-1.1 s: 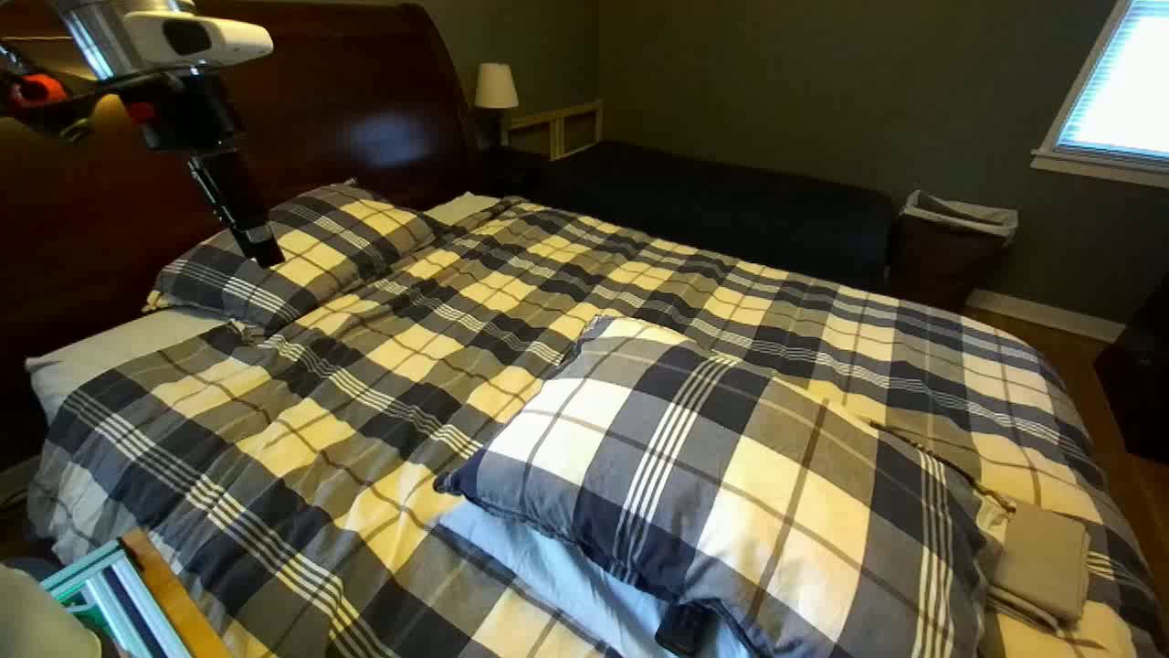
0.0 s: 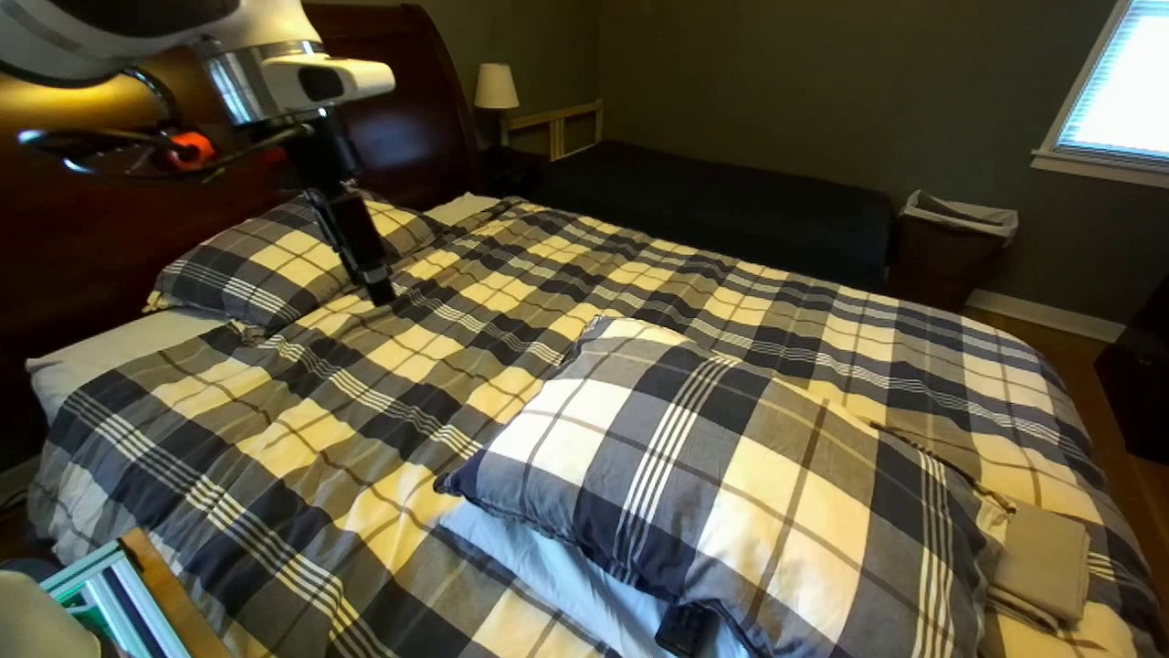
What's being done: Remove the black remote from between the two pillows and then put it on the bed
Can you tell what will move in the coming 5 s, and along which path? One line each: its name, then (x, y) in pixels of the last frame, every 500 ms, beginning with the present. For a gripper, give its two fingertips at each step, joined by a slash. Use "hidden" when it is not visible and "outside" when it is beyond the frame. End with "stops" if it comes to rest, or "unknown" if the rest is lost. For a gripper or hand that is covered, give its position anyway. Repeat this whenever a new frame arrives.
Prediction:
gripper: (387, 301)/(365, 283) (499, 372)/(459, 339) (525, 410)/(481, 372) (528, 428)/(477, 393) (599, 480)/(527, 465) (661, 555)/(582, 532) (684, 642)/(602, 601) (676, 655)/(595, 613) outside/(605, 635) outside/(612, 636) outside/(643, 651)

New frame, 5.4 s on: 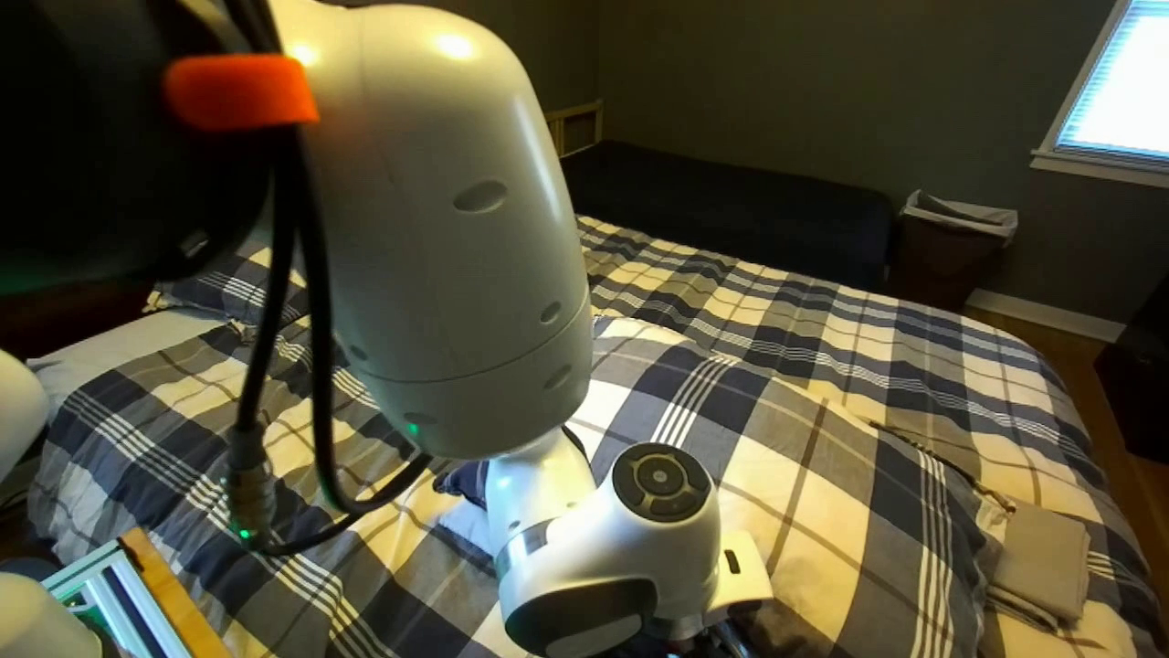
gripper: outside/(643, 631) (709, 654)/(647, 609) (697, 642)/(653, 612) (688, 648)/(652, 623) outside/(635, 650) outside outside outside outside outside outside

